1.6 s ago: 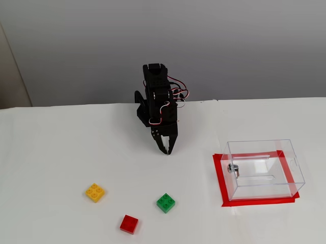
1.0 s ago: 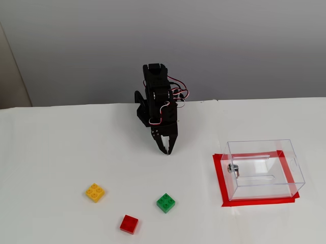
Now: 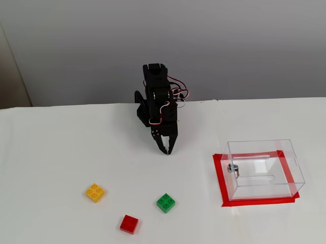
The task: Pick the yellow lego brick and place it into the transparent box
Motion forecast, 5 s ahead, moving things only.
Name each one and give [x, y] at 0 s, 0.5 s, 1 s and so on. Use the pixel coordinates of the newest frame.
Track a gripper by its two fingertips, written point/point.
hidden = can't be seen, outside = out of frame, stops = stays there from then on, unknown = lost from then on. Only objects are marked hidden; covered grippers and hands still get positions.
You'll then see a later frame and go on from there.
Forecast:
black robot gripper: [166, 154]/[169, 154] [166, 154]/[169, 154] [166, 154]/[169, 154] [157, 152]/[160, 153] [143, 149]/[147, 150] [129, 148]/[132, 150] [113, 159]/[115, 161] [101, 170]/[106, 174] [91, 165]/[107, 178] [78, 161]/[101, 179] [73, 168]/[96, 187]

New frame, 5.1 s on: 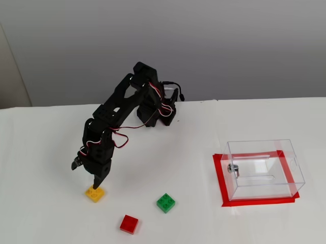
yellow lego brick: [95, 193] [95, 193] [95, 193] [95, 193] [95, 194] [97, 195] [97, 192] [126, 177] [171, 165] [218, 154] [242, 156]
black robot gripper: [72, 169]/[95, 189] [77, 175]/[100, 194] [80, 179]/[103, 198] [80, 181]/[104, 199] [85, 184]/[105, 198] [92, 190]/[105, 199] [92, 186]/[106, 195] [118, 174]/[135, 180] [161, 166]/[178, 165] [207, 160]/[223, 151] [233, 162]/[246, 151]

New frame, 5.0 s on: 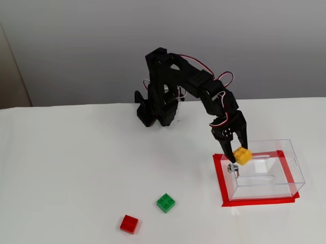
yellow lego brick: [242, 156] [248, 161] [254, 166] [259, 170] [265, 171] stops
black robot gripper: [233, 162]/[246, 151] [241, 164]/[254, 151] [249, 166]/[262, 152] [255, 167]/[267, 152] [257, 165]/[267, 152] [258, 152]/[262, 149] [212, 145]/[216, 146] [175, 149]/[179, 150] [166, 151]/[169, 152] [165, 156]/[168, 157] [167, 159]/[170, 159]

